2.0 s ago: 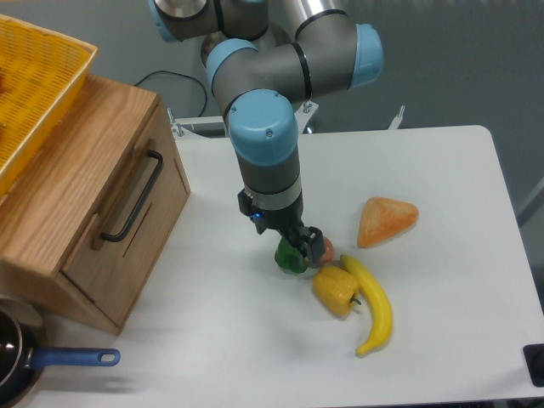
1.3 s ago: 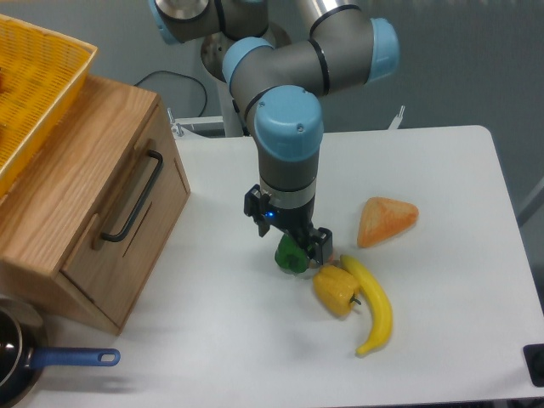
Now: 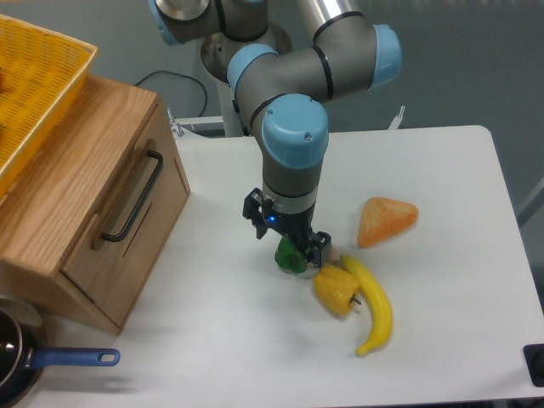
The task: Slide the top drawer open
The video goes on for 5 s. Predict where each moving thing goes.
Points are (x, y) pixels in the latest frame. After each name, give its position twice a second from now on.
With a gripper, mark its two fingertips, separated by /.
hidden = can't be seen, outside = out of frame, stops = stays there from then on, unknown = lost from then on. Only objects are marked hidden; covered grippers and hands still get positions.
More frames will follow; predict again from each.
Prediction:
gripper: (305, 264)/(264, 236) (307, 265)/(266, 236) (304, 266)/(263, 238) (296, 278)/(254, 251) (278, 274)/(231, 250) (240, 257)/(194, 233) (228, 243)/(181, 218) (211, 227)/(163, 201) (191, 222)/(144, 194) (191, 221)/(143, 193) (182, 220)/(135, 193)

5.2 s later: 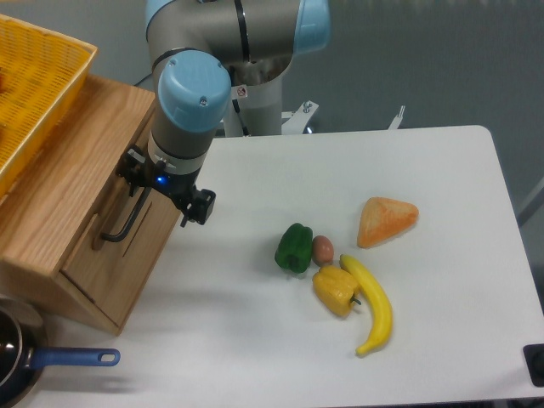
wooden drawer with black handle: (65, 190) (65, 190) (65, 190) (69, 191) (79, 194) (93, 199) (106, 203) (119, 208) (136, 213) (149, 217) (159, 221)
gripper: (182, 221)/(136, 193) (183, 223)/(137, 196) (183, 225)/(137, 197) (190, 225)/(144, 198) (198, 228)/(151, 202) (214, 233)/(167, 206) (224, 237)/(177, 210) (242, 238)/(196, 210) (259, 242)/(213, 215) (273, 242)/(227, 215) (284, 242)/(238, 216)

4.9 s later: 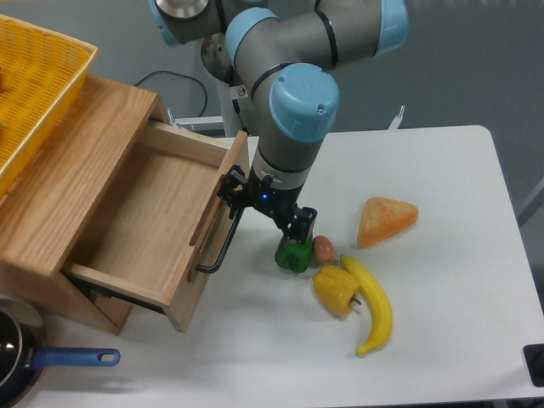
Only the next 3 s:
wooden drawer with black handle: (157, 220) (165, 223) (173, 226) stops
gripper: (282, 242)/(235, 215) (294, 242)/(247, 215) (300, 244)/(253, 218) (303, 243)/(256, 218) (297, 242)/(250, 216) (308, 231)/(260, 205) (332, 211)/(284, 184)

